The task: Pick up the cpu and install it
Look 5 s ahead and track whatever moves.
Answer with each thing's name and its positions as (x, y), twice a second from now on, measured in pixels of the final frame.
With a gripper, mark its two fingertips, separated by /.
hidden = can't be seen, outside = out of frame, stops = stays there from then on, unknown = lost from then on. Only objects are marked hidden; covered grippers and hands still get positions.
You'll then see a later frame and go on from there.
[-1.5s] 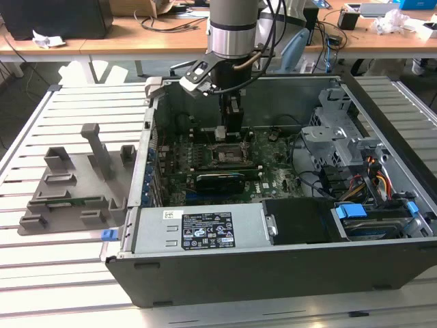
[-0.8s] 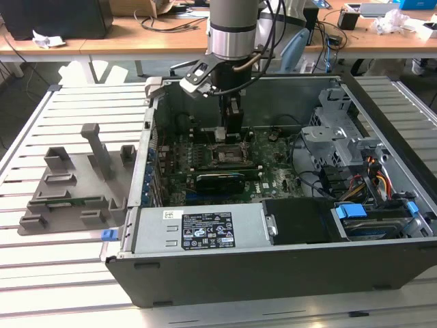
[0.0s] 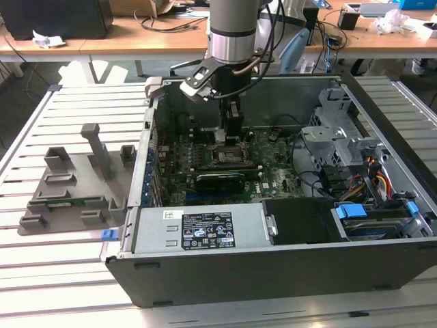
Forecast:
silver square CPU: (227, 136) (227, 139) (227, 142) (227, 144) (228, 147) (229, 149) (229, 150) stops
gripper: (232, 146)/(229, 133) (232, 147)/(229, 135) (232, 151)/(229, 138) (232, 154)/(229, 142) (233, 156)/(231, 143) (233, 158)/(231, 145) (235, 160)/(233, 147) stops

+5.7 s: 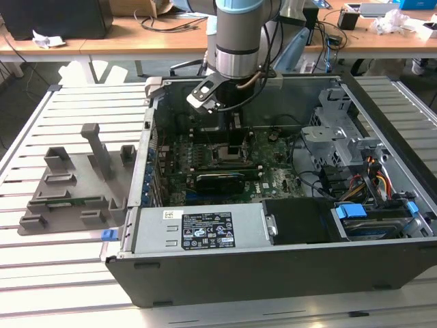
gripper: (235, 154)/(233, 140) (235, 146)/(234, 142) (235, 134)/(235, 134) (236, 126)/(236, 126) (236, 121)/(236, 121) (236, 121)/(236, 121) (236, 121)/(236, 121) (239, 121)/(239, 121) (252, 121)/(252, 121) (260, 122)/(260, 122) (264, 127)/(263, 126)

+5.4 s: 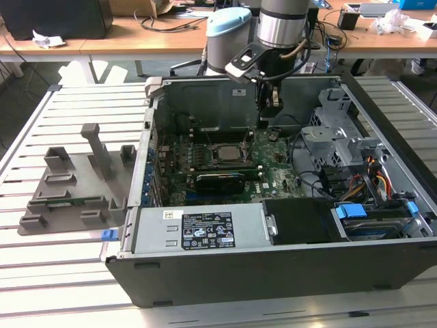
metal CPU socket retention plate: (247, 143) (247, 143) (246, 143) (244, 143) (237, 147) (228, 152) stops
gripper: (264, 130)/(264, 129) (263, 134)/(263, 134) (260, 135)/(260, 135) (257, 135)/(257, 135) (255, 135)/(255, 135) (252, 138)/(252, 138) (243, 141)/(243, 141) (231, 145)/(231, 145) (226, 149)/(226, 149) (222, 150)/(221, 150) (218, 151)/(218, 151)

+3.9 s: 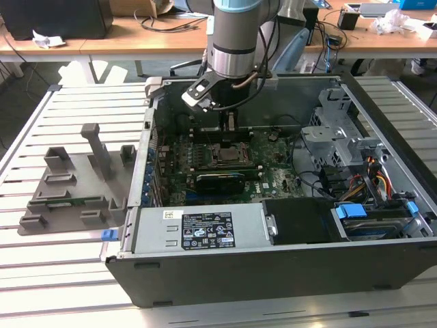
gripper: (227, 149)/(227, 149) (222, 150)/(222, 150) (219, 151)/(219, 151) (217, 152)/(217, 152) (217, 153)/(217, 153) (221, 153)/(221, 153) (231, 153)/(231, 153) (239, 151)/(239, 151) (238, 146)/(238, 146) (234, 145)/(234, 144) (226, 147)/(226, 147)

